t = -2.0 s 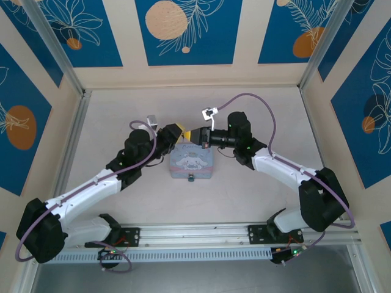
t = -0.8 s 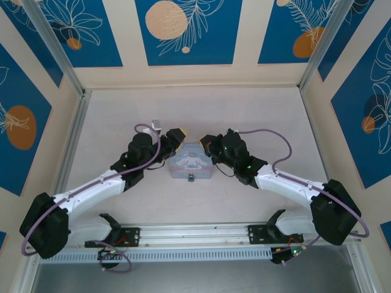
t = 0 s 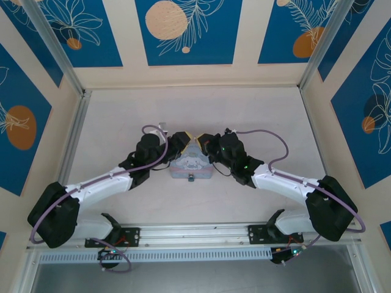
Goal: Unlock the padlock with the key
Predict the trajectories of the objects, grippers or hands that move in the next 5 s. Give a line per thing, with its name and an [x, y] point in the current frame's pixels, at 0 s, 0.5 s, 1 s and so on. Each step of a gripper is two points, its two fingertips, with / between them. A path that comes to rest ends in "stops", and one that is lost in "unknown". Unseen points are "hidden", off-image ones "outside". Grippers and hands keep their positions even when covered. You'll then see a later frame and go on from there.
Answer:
small metal keys on a ring: [195, 139] [194, 138] [195, 138] [196, 138] [200, 134] [206, 136] [208, 135] [208, 134] [209, 135] [212, 139] [216, 150]
robot's left gripper: [189, 142]/[192, 137] [190, 142]/[192, 139] [191, 140]/[192, 139] [193, 138]/[193, 138] [197, 129]/[197, 129] [202, 135]/[202, 135] [205, 134]/[205, 134] [205, 132]/[205, 132] [206, 132]/[206, 132] [203, 131]/[206, 129] [180, 141]/[191, 138]
robot's right gripper: [198, 138]/[198, 138] [197, 137]/[197, 137] [197, 137]/[197, 137] [206, 131]/[208, 141] [220, 126]/[222, 131] [212, 127]/[214, 129] [209, 130]/[210, 132] [209, 132]/[209, 132] [211, 132]/[211, 132] [212, 134]/[212, 134] [224, 148]/[224, 148]

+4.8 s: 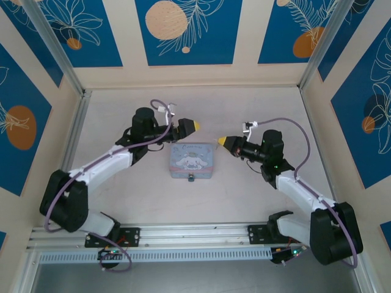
light blue cartoon tin box: [191, 161] [191, 161] [192, 161] [194, 156] [195, 154] stops
small teal padlock: [191, 178] [191, 178] hidden [192, 171] [193, 170] stops
small metal keys on a ring: [217, 144] [215, 159] [211, 165] [210, 158] [210, 154] [210, 153] stops
robot's left gripper: [190, 131]/[198, 126] [175, 171]/[189, 170] [181, 182]/[197, 184] [189, 174]/[205, 176] [196, 172]/[211, 174] [198, 170]/[210, 168] [199, 171]/[208, 168] [197, 170]/[205, 166] [198, 171]/[202, 169] stops
robot's right gripper: [220, 140]/[220, 140] [220, 156]/[220, 156] [211, 163]/[211, 163] [212, 153]/[212, 153] [213, 151]/[213, 151] stops

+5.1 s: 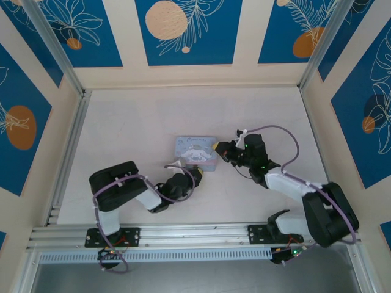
light blue cartoon tin box: [196, 153] [198, 150] [197, 149] [199, 147] [199, 146] [198, 145] [198, 145] [197, 145] [196, 145] [194, 144] [193, 143]
small teal padlock: [196, 169] [199, 162] [198, 161] [201, 157] [201, 154] [201, 153] [200, 153] [200, 152] [200, 151] [199, 148] [198, 146]
small metal keys on a ring: [212, 150] [215, 172] [212, 176] [212, 172] [211, 168] [208, 165] [207, 163] [206, 162] [205, 159] [204, 156] [203, 153]
robot's left gripper: [199, 172]/[200, 171] [198, 164]/[199, 163] [197, 163]/[198, 163] [200, 158]/[201, 157] [200, 155]/[200, 154] [200, 155]/[200, 154] [200, 154]/[200, 154] [200, 154]/[200, 154] [200, 152]/[200, 151] [199, 149]/[200, 148] [199, 147]/[199, 147]
robot's right gripper: [214, 147]/[214, 147] [218, 168]/[218, 168] [214, 172]/[214, 172] [214, 167]/[214, 167] [215, 163]/[215, 163] [210, 161]/[210, 161] [209, 159]/[209, 159] [209, 158]/[209, 158] [208, 155]/[208, 155] [207, 151]/[207, 151] [205, 149]/[205, 149]

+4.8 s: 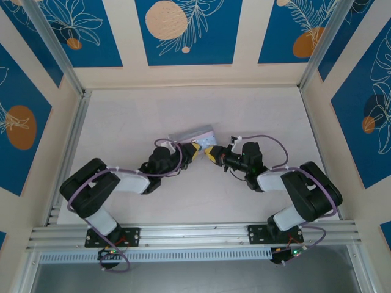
light blue cartoon tin box: [193, 143] [193, 143] [193, 142] [193, 142] [193, 144] [192, 146] [191, 147] [191, 147] [191, 147] [192, 149] [191, 152]
small teal padlock: [198, 146] [198, 146] [198, 146] [198, 148] [198, 154] [195, 157] [194, 157] [195, 156] [194, 156] [194, 162] [194, 168]
small metal keys on a ring: [203, 154] [202, 152] [201, 151] [202, 153] [201, 160] [198, 164] [197, 163] [198, 163] [197, 162] [196, 169] [197, 177]
robot's left gripper: [199, 148]/[199, 148] [198, 147]/[198, 146] [200, 148]/[201, 147] [199, 149]/[199, 148] [200, 156]/[200, 155] [194, 160]/[195, 159] [195, 159]/[196, 159] [196, 160]/[197, 159] [195, 159]/[196, 158] [192, 164]/[195, 162] [186, 170]/[194, 165]
robot's right gripper: [206, 150]/[206, 150] [204, 148]/[204, 148] [204, 145]/[204, 145] [202, 146]/[203, 147] [206, 146]/[210, 155] [203, 160]/[213, 161] [202, 167]/[209, 164] [198, 166]/[205, 162] [200, 163]/[202, 162] [203, 167]/[217, 163] [198, 171]/[212, 172]

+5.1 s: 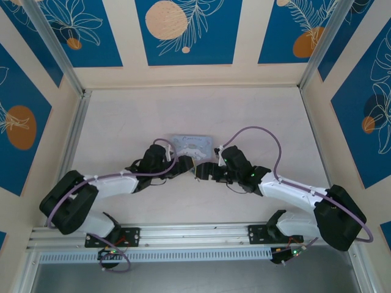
light blue cartoon tin box: [191, 152] [188, 146] [187, 143] [186, 143] [186, 142] [185, 142] [185, 141] [189, 143] [192, 145] [195, 145] [197, 143]
small teal padlock: [194, 169] [193, 166] [191, 163] [191, 163] [191, 162] [191, 161] [191, 161] [198, 162] [201, 161] [204, 160] [212, 147]
small metal keys on a ring: [197, 178] [193, 175] [191, 172] [191, 172] [191, 171] [191, 171] [190, 170] [195, 169] [198, 168] [200, 167] [208, 154]
robot's left gripper: [185, 169]/[194, 164] [171, 166]/[186, 160] [169, 167]/[184, 161] [169, 168]/[185, 161] [169, 168]/[185, 161] [169, 168]/[185, 161] [169, 168]/[185, 161] [160, 161]/[178, 154] [161, 158]/[180, 152] [165, 158]/[185, 153] [168, 157]/[188, 152]
robot's right gripper: [197, 171]/[211, 172] [194, 161]/[207, 165] [197, 150]/[209, 154] [196, 168]/[205, 169] [192, 168]/[198, 168] [191, 166]/[195, 167] [192, 166]/[193, 166] [199, 164]/[200, 164] [203, 164]/[204, 164] [205, 163]/[205, 163] [211, 154]/[211, 154]

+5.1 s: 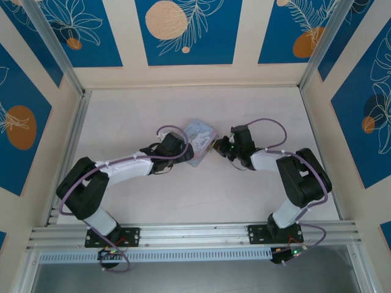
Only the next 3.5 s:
small teal padlock: [214, 144] [222, 156] [223, 163] [225, 171] [226, 175] stops
small metal keys on a ring: [210, 150] [219, 162] [219, 169] [220, 176] [220, 180] stops
robot's left gripper: [169, 157]/[188, 152] [171, 154]/[191, 149] [165, 146]/[186, 142] [145, 147]/[166, 141] [111, 142]/[136, 137] [104, 147]/[127, 145] [113, 143]/[134, 143] [115, 142]/[136, 142]
robot's right gripper: [214, 146]/[214, 146] [221, 159]/[221, 159] [218, 169]/[218, 169] [227, 167]/[239, 177] [246, 145]/[266, 156] [256, 136]/[278, 142] [249, 143]/[269, 144] [248, 137]/[268, 137]

